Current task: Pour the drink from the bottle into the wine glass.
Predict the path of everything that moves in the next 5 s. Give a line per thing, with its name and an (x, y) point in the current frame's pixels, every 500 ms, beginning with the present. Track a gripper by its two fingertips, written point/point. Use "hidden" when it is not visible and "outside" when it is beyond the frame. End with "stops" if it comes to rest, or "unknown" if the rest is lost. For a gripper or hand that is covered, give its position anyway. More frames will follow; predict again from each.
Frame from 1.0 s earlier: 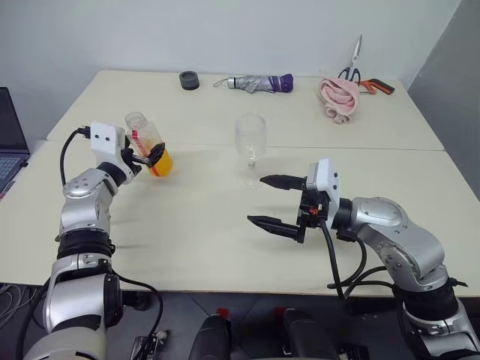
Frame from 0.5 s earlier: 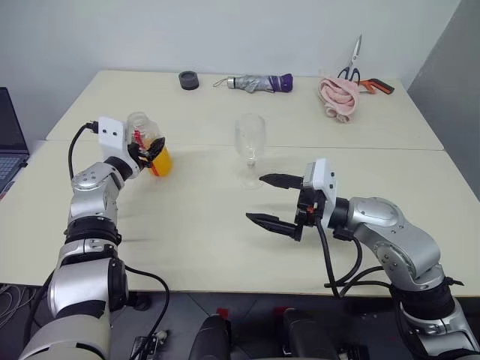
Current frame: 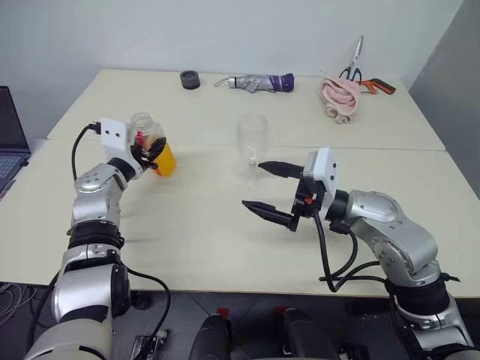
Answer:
clear plastic bottle of orange drink: (155, 146) (177, 129) (198, 111) (215, 96) (215, 92) (214, 86) (214, 83) (213, 80) (212, 78) (211, 75) (211, 74)
left gripper: (166, 137)/(139, 140) (188, 116)/(166, 126) (208, 94)/(193, 113) (224, 76)/(215, 102) (229, 77)/(221, 101) (229, 75)/(221, 98) (229, 71)/(221, 94) (229, 67)/(221, 90) (229, 65)/(221, 88) stops
right gripper: (258, 165)/(241, 201) (272, 154)/(252, 187) (285, 146)/(261, 175) (295, 140)/(269, 167) (295, 140)/(269, 168) (295, 143)/(270, 171) (299, 147)/(275, 175) (303, 146)/(280, 175) (307, 146)/(285, 174) (309, 146)/(287, 173) (305, 146)/(283, 175)

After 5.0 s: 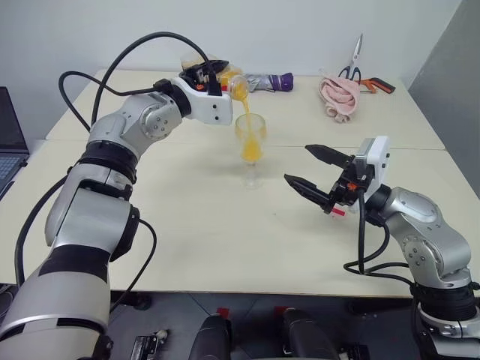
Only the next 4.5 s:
clear plastic bottle of orange drink: (211, 74) (212, 74) (211, 71) (210, 71) (209, 69) (210, 71) (205, 86) (174, 109) (153, 128) (155, 141)
left gripper: (229, 61)/(221, 85) (229, 62)/(222, 85) (229, 59)/(221, 83) (229, 60)/(221, 83) (228, 58)/(220, 81) (227, 59)/(219, 82) (216, 69)/(206, 91) (185, 97)/(165, 107) (165, 121)/(137, 123) (170, 134)/(140, 136)
right gripper: (305, 146)/(283, 175) (304, 149)/(283, 178) (301, 151)/(281, 179) (301, 151)/(281, 180) (301, 152)/(280, 181) (300, 153)/(280, 181) (295, 156)/(276, 184) (276, 165)/(258, 197) (259, 170)/(242, 204) (254, 170)/(237, 203)

